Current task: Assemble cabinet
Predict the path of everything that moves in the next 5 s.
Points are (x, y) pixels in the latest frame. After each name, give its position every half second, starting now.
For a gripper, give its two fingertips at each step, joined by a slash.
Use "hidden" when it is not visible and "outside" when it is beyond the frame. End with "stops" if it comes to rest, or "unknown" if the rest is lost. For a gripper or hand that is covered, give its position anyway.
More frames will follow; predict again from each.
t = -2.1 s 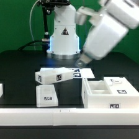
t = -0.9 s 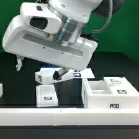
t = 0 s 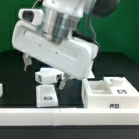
white cabinet door panel: (47, 95) (47, 95) (47, 95) (47, 95) (47, 95) (47, 96) (58, 82) (81, 68) (82, 67) (91, 64) (91, 67)
gripper: (30, 72)/(57, 86) (36, 77)/(50, 91) (46, 80)/(52, 94) (42, 84)/(45, 94) (45, 85)/(48, 96) (46, 89)/(47, 92) (58, 76)/(58, 77) (79, 62)/(80, 62) (81, 61)/(81, 61) (89, 58)/(90, 58) (90, 63)/(90, 64)

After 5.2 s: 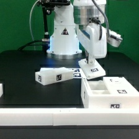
white cabinet door panel: (92, 68) (90, 69) (90, 69) (89, 69) (88, 69) (87, 69) (88, 69) (88, 70) (88, 70) (87, 69) (86, 69)
white cabinet body: (110, 95) (109, 94) (107, 93) stops
gripper: (90, 62)/(90, 63) (88, 63)/(88, 63) (88, 64)/(88, 64) (88, 63)/(88, 64) (86, 63)/(87, 64) (86, 63)/(86, 64) (86, 63)/(86, 64) (86, 64)/(87, 65) (85, 62)/(86, 63) (81, 62)/(81, 63) (84, 64)/(84, 64)

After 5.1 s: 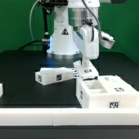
white cabinet door panel: (86, 69) (86, 70) (84, 70) (84, 70) (84, 70) (83, 70) (82, 70) (82, 71) (83, 71) (87, 74) (86, 72)
gripper: (85, 64)/(85, 64) (84, 64)/(85, 65) (83, 64)/(84, 65) (82, 64)/(83, 65) (81, 65)/(82, 65) (82, 64)/(82, 64) (80, 64)/(81, 65) (80, 65)/(81, 65) (81, 66)/(82, 67) (85, 68)/(86, 69) (85, 67)/(85, 67)

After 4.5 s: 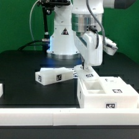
white cabinet door panel: (87, 74) (86, 72) (86, 72) (85, 71) (86, 72) (87, 72) (87, 72) (83, 68) (82, 67) (82, 68) (81, 66)
gripper: (85, 68)/(86, 69) (85, 67)/(85, 67) (84, 66)/(85, 67) (83, 66)/(84, 66) (85, 60)/(85, 61) (86, 66)/(86, 66) (85, 66)/(86, 66) (80, 60)/(81, 61) (80, 61)/(81, 62) (80, 62)/(81, 63) (79, 60)/(80, 60)

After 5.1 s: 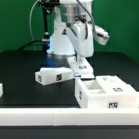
white cabinet door panel: (80, 65) (83, 68) (82, 69) (83, 69) (83, 70) (85, 75) (86, 77) (88, 79) (91, 84) (95, 85) (98, 87)
white cabinet body: (106, 93) (106, 93) (106, 93) (106, 93) (106, 93) (106, 93) (106, 93) (106, 93) (106, 93) (107, 94) (109, 95)
gripper: (79, 60)/(79, 61) (82, 62)/(82, 63) (80, 63)/(81, 64) (82, 63)/(83, 64) (82, 64)/(82, 65) (85, 69)/(86, 70) (85, 71)/(86, 72) (87, 72)/(88, 73) (90, 77)/(91, 78) (92, 78)/(93, 79) (98, 82)/(99, 82)

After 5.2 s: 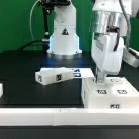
gripper: (99, 82)/(100, 83) (100, 82)/(101, 83) (99, 79)/(102, 86) (98, 78)/(103, 87) (104, 64)/(118, 70) (102, 63)/(125, 70) (106, 59)/(136, 64) (105, 61)/(135, 65) (94, 60)/(125, 63) (84, 66)/(112, 68) (96, 71)/(123, 74)

